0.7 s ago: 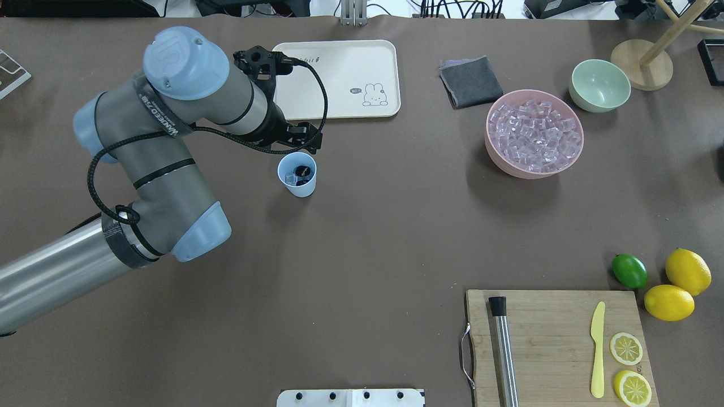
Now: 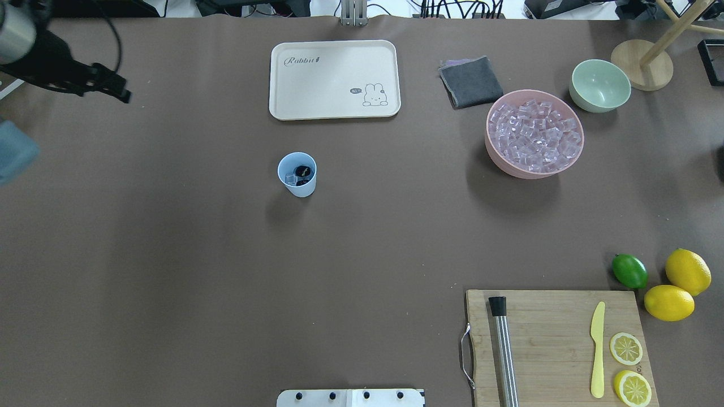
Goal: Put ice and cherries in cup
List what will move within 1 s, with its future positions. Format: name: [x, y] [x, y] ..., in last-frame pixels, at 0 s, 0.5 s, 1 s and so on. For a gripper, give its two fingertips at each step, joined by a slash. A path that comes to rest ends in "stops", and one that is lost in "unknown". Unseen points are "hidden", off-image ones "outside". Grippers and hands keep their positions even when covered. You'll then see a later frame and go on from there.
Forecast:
robot's left gripper: [89, 92]/[132, 99] outside outside

